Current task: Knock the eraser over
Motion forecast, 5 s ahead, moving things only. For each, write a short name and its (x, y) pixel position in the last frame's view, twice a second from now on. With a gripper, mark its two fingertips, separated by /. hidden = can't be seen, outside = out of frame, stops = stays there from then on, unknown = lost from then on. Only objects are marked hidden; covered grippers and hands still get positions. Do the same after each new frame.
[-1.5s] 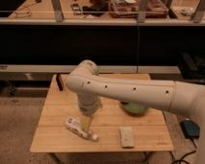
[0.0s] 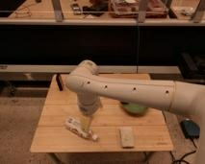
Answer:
robot's right gripper: (99, 109)/(88, 132) (99, 108)/(88, 130) (91, 79)/(84, 100) (90, 62)/(82, 81) (90, 62)/(82, 81) (86, 58)/(78, 77) (79, 48)/(73, 66) (79, 48)/(73, 65) (67, 52)/(60, 69) (62, 54)/(57, 65) (55, 63)/(54, 65)

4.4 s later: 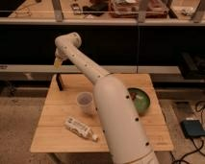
black eraser: (59, 82) (59, 82) (59, 82) (59, 82) (59, 82) (59, 82) (59, 82) (59, 82) (59, 82) (66, 84) (71, 86)
robot's right gripper: (63, 53)/(58, 66) (56, 61)/(54, 64) (52, 69)/(52, 70) (50, 73)/(50, 75) (50, 75)/(50, 76) (51, 76)/(51, 77) (51, 76)/(51, 77) (51, 76)/(51, 77) (50, 77)/(50, 78) (55, 74)/(55, 75) (81, 66)/(81, 68)

